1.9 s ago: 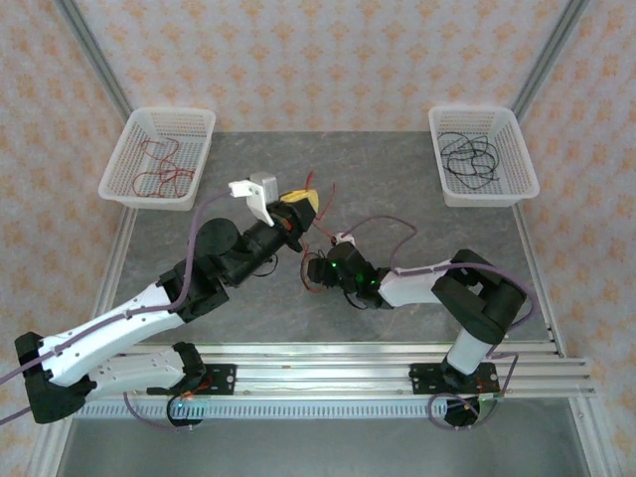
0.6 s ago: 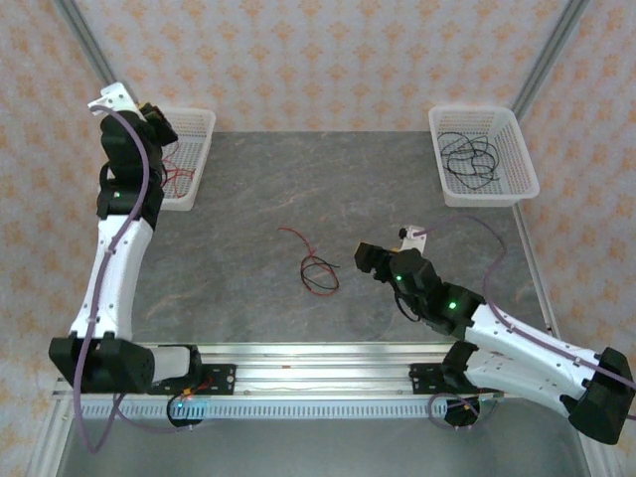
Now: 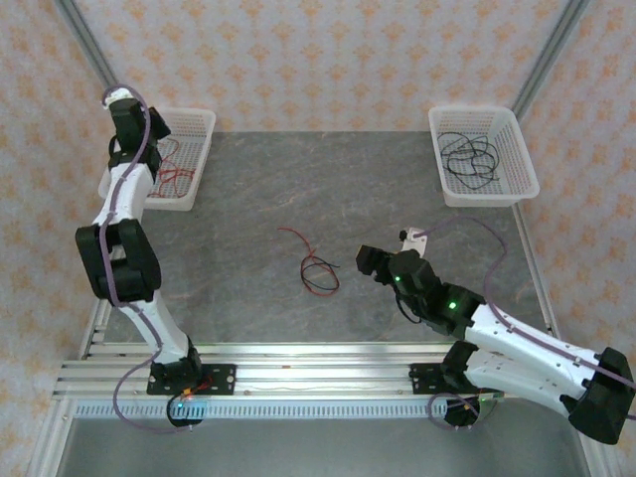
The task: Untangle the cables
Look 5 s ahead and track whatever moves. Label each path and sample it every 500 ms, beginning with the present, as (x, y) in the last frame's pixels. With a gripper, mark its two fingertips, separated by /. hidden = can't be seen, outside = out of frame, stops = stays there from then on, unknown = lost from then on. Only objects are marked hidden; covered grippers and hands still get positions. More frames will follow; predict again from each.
red cable: (314, 262) (314, 262) (314, 262) (314, 262) (314, 262) (314, 262) (313, 262) (316, 261) (327, 261) (333, 260) (333, 260)
black cable: (318, 272) (318, 272) (318, 272) (318, 272) (318, 272) (318, 272) (316, 258) (314, 237) (314, 212) (324, 187) (350, 161)
robot's left gripper: (144, 117)/(144, 117) (155, 165)/(169, 154) (152, 145)/(171, 134) (200, 160)/(222, 152) (201, 193)/(222, 185) (200, 196)/(221, 187) (211, 204)/(231, 198) (268, 238)/(286, 237) (303, 237)/(325, 247) (324, 222)/(347, 231) (305, 237)/(326, 242)
robot's right gripper: (365, 248)/(393, 254) (361, 253)/(390, 258) (351, 259)/(379, 264) (325, 259)/(347, 261) (327, 267)/(343, 268) (328, 264)/(339, 265) (333, 258)/(334, 258) (338, 212)/(338, 212) (341, 179)/(341, 179) (340, 170)/(341, 170) (371, 135)/(372, 135)

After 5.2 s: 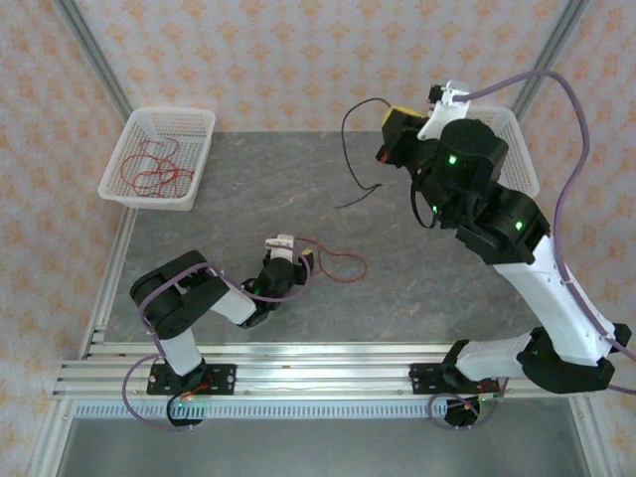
black cable: (360, 151) (415, 120) (451, 113) (459, 134) (465, 164) (467, 170) stops
robot's left gripper: (288, 248)/(308, 250) (287, 230)/(309, 233) (264, 229)/(287, 232) (259, 249)/(281, 251) (262, 251)/(284, 253) (268, 252)/(289, 252) (276, 255)/(297, 254) (267, 253)/(285, 250) (275, 246)/(290, 244) (283, 238)/(293, 237) (289, 235)/(289, 235)
robot's right gripper: (393, 110)/(393, 110) (448, 74)/(448, 74) (495, 74)/(495, 74) (496, 97)/(496, 97) (486, 146)/(486, 146) (466, 143)/(489, 158) (468, 131)/(497, 152) (439, 161)/(470, 178) (431, 186)/(460, 201) (431, 195)/(460, 210) (433, 196)/(461, 211)

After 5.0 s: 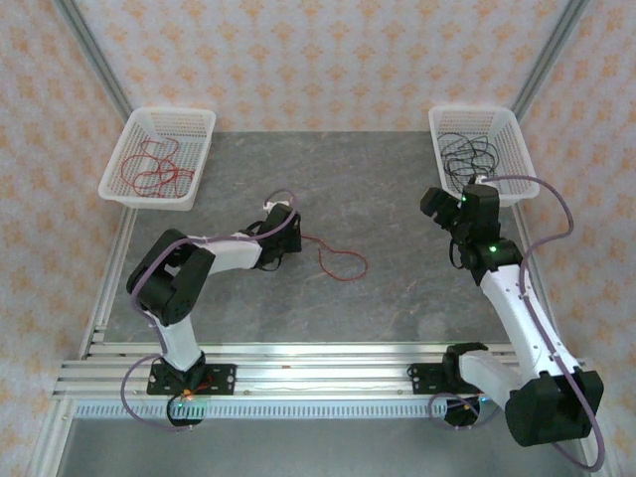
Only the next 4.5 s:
red cable: (334, 258) (311, 214) (283, 179) (234, 180) (185, 182) (146, 183) stops
robot's left gripper: (289, 235)/(289, 235) (285, 189)/(285, 189) (245, 125)/(245, 125) (164, 96)/(164, 96) (113, 121)/(113, 121) (126, 156)/(131, 152) (127, 170)/(151, 150) (113, 166)/(147, 142) (148, 251)/(180, 233) (178, 216)/(212, 208)
robot's right gripper: (433, 196)/(461, 211) (431, 202)/(459, 218) (430, 203)/(457, 218) (430, 203)/(457, 218) (428, 210)/(454, 226) (426, 211)/(452, 227) (425, 213)/(451, 229) (429, 227)/(459, 241) (435, 232)/(468, 243) (435, 210)/(468, 219)

